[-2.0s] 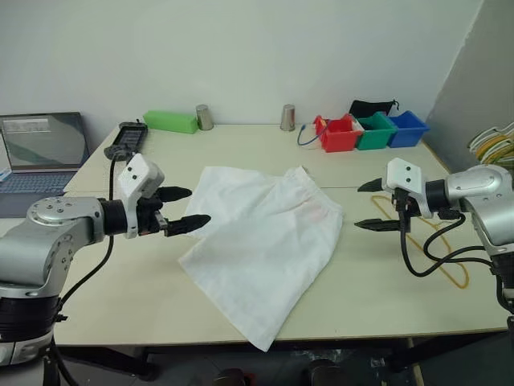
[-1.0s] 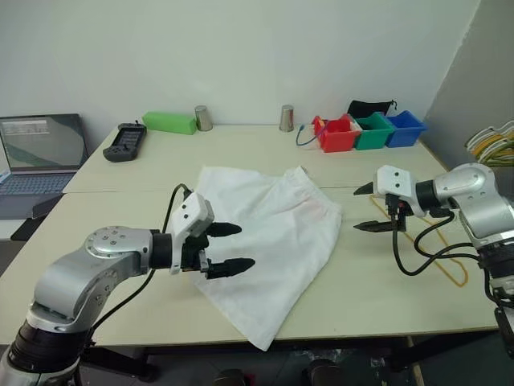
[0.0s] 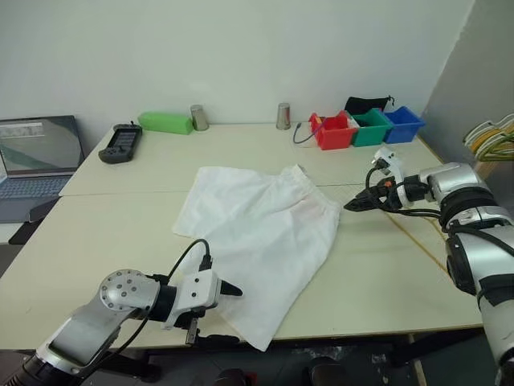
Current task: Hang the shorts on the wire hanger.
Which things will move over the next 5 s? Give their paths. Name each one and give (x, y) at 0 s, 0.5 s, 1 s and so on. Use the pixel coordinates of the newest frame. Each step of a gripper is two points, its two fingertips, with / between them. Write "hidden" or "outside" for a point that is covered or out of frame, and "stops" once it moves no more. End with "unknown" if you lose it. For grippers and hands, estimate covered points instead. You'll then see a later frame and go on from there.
white shorts: (256, 244) (254, 244) (254, 243) (255, 243) (269, 240) (276, 241) (281, 249) (273, 251) stops
left gripper: (243, 294)/(239, 340) (251, 294)/(247, 341) (247, 288)/(246, 332) (242, 279)/(244, 320) (231, 266)/(237, 302) (216, 253)/(226, 285) (222, 261)/(232, 297) (190, 225)/(210, 244) (192, 264)/(211, 277) (207, 265)/(211, 268) (206, 257)/(208, 260)
right gripper: (347, 203)/(344, 207) (332, 201)/(328, 204) (327, 204)/(326, 207) (329, 208)/(328, 211) (349, 215)/(348, 217) (359, 219)/(357, 221) (365, 239)/(364, 241) (357, 238)/(356, 240) stops

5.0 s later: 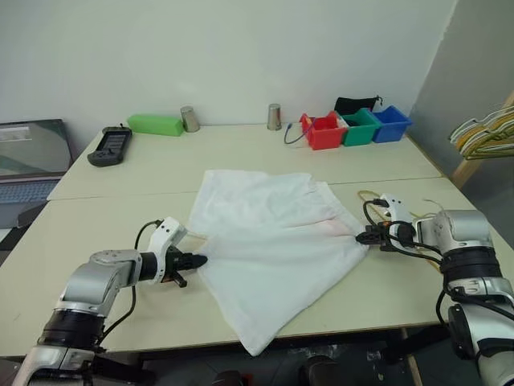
white shorts: (271, 248) (269, 232) (267, 232) (268, 232) (269, 232) (272, 231) (276, 229) (274, 227) (265, 245) (260, 249) (228, 104)
left gripper: (206, 257)/(208, 260) (204, 220)/(205, 223) (207, 216)/(208, 217) (195, 210)/(203, 222) (178, 203)/(197, 227) (211, 248)/(220, 279) (227, 272)/(231, 305) (226, 271)/(228, 283) (198, 312)/(202, 319) (190, 285)/(192, 289) (114, 60)/(116, 64)
right gripper: (357, 236)/(355, 239) (353, 250)/(351, 253) (348, 257)/(347, 260) (348, 238)/(342, 241) (350, 215)/(339, 218) (351, 216)/(347, 248) (347, 235)/(356, 268) (345, 252)/(352, 264) (342, 281)/(344, 288) (341, 274)/(340, 278) (290, 85)/(289, 88)

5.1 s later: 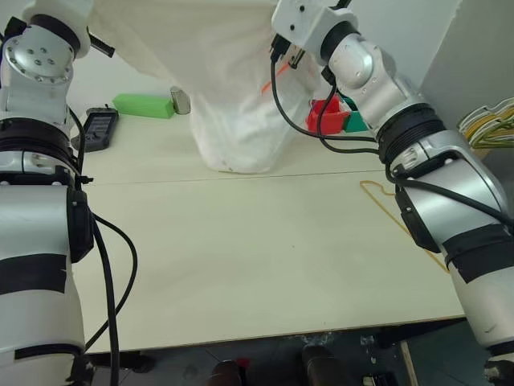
white shorts: (221, 68) (232, 177) (238, 189) (227, 140) (215, 90) (236, 167) (251, 205) (265, 244) (266, 251) (261, 257) (261, 257)
yellow wire hanger: (412, 217) (415, 230) (418, 233) (414, 229) (410, 224) (407, 224) (408, 228) (410, 231) (408, 229) stops
left gripper: (95, 6)/(97, 10) (145, 199)/(147, 202) (168, 234)/(171, 237) (155, 160)/(158, 164) (142, 87)/(145, 90) (163, 200)/(165, 203) (173, 248)/(175, 251) (182, 296)/(185, 299) (178, 296)/(179, 308) (165, 297)/(157, 336) (234, 189)/(247, 223)
right gripper: (277, 39)/(277, 42) (291, 185)/(292, 188) (304, 215)/(304, 218) (293, 163)/(294, 166) (283, 111)/(283, 114) (298, 207)/(298, 210) (315, 255)/(314, 258) (331, 303)/(330, 306) (338, 305)/(339, 318) (349, 277)/(361, 321) (355, 221)/(345, 251)

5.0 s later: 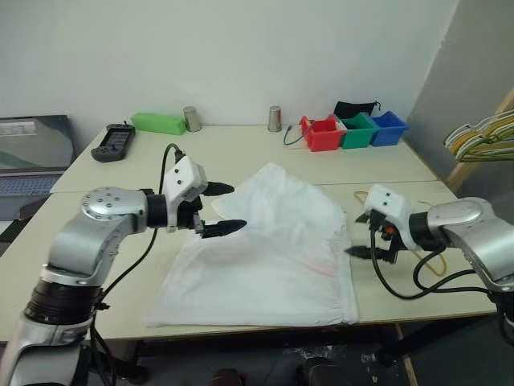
white shorts: (261, 257) (251, 259) (244, 259) stops
yellow wire hanger: (406, 227) (390, 221) (383, 216) (379, 215) (381, 216) (378, 216) (377, 217) (378, 218) (377, 217) (374, 217) (371, 220)
left gripper: (234, 189)/(247, 223) (289, 186)/(306, 218) (297, 189)/(313, 221) (291, 192)/(309, 223) (284, 196)/(303, 226) (280, 193)/(299, 223) (259, 178)/(280, 204) (240, 162)/(264, 186) (255, 172)/(278, 196) (262, 174)/(284, 199) (263, 172)/(285, 198)
right gripper: (355, 221)/(345, 251) (409, 224)/(399, 229) (406, 226)/(398, 231) (396, 227)/(389, 232) (394, 229)/(389, 233) (395, 225)/(393, 228) (393, 206)/(395, 214) (403, 199)/(401, 213) (416, 229)/(405, 237) (410, 239)/(403, 243) (405, 239)/(402, 242)

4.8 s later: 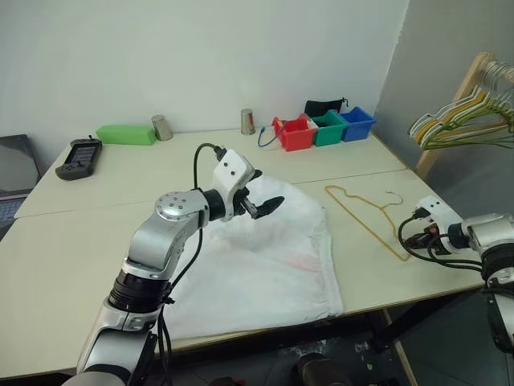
yellow wire hanger: (373, 217) (367, 224) (352, 184) (327, 166) (302, 148) (282, 139) (275, 138) (269, 134) (272, 138) (274, 152) (288, 186)
left gripper: (263, 172)/(284, 198) (263, 171)/(285, 197) (248, 158)/(272, 181) (240, 150)/(261, 173) (232, 142)/(250, 164) (227, 141)/(240, 165) (229, 168)/(235, 192) (231, 173)/(234, 182) (232, 173)/(233, 177) (227, 163)/(228, 166) (239, 182)/(239, 184)
right gripper: (406, 240)/(402, 244) (404, 238)/(402, 240) (390, 187)/(390, 189) (371, 162)/(371, 165) (352, 136)/(352, 140) (336, 123)/(336, 127) (331, 121)/(331, 125) (328, 114)/(328, 118) (330, 118)/(329, 123) (349, 130)/(331, 168) (342, 146)/(336, 185)

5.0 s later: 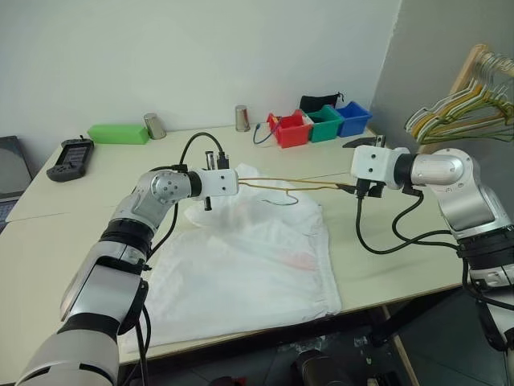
white shorts: (241, 261) (241, 261) (241, 261) (241, 261) (241, 261) (241, 261) (241, 261) (243, 262) (244, 260) (251, 257) (257, 257)
yellow wire hanger: (288, 186) (277, 179) (291, 177) (293, 177) (295, 176) (297, 181) (346, 197) (395, 241) (398, 259) (389, 241) (410, 262)
left gripper: (239, 182)/(239, 184) (229, 178)/(229, 180) (243, 173)/(243, 175) (244, 174)/(244, 176) (245, 174)/(245, 177) (242, 154)/(248, 184) (242, 180)/(257, 215) (263, 229)/(280, 267) (263, 236)/(279, 276) stops
right gripper: (342, 146)/(336, 185) (340, 151)/(334, 189) (345, 150)/(341, 183) (344, 161)/(347, 178) (345, 168)/(346, 174) (349, 182)/(349, 185) (387, 231)/(386, 234) (433, 308)/(431, 312) (435, 336)/(434, 340) (415, 324)/(413, 328) (439, 343)/(438, 347)

